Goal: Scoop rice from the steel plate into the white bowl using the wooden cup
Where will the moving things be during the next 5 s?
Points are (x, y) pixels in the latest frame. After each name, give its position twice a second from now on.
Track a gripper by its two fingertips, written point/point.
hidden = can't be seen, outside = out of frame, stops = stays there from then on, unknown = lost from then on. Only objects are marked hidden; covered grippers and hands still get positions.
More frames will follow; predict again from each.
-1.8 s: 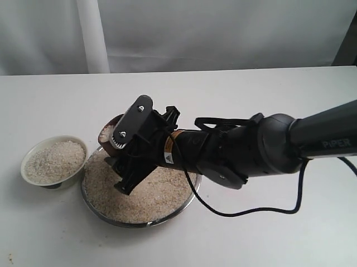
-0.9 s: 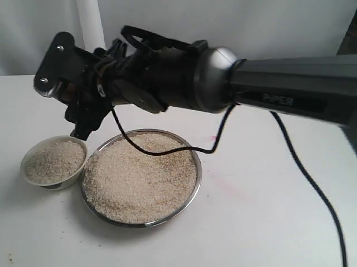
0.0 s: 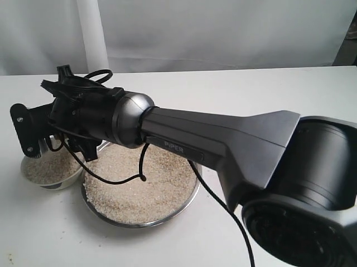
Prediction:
brown wooden cup: hidden hidden hidden hidden hidden hidden (44, 108) hidden hidden (88, 102) (177, 102)
robot's right gripper: (81, 131)/(71, 95) (78, 128)/(61, 93) (76, 119)/(54, 86) (72, 115)/(47, 83) (75, 113)/(44, 85) (76, 106)/(41, 81) (71, 105)/(34, 81) (72, 121)/(55, 84) (20, 113)/(50, 76) (81, 118)/(108, 82) (187, 76)/(220, 54)

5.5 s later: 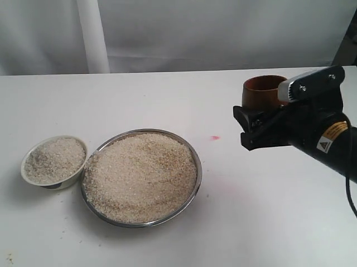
brown wooden cup: (266, 101) (261, 128) (257, 155) (259, 167) (259, 170) (262, 175) (268, 181) stops
robot's right gripper: (237, 110)/(272, 96) (231, 139)/(263, 127) (233, 160)/(264, 148) (237, 174)/(267, 161) (233, 177)/(267, 161) (231, 169)/(268, 152) (233, 142)/(273, 123) (253, 94)/(256, 92) (282, 116)/(282, 116) (283, 118)/(283, 118) outside

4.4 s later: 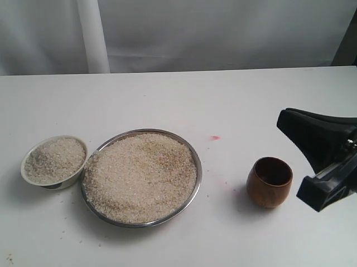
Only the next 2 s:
robot's right gripper: (283, 116)/(283, 116) (349, 155)/(349, 155) outside outside outside

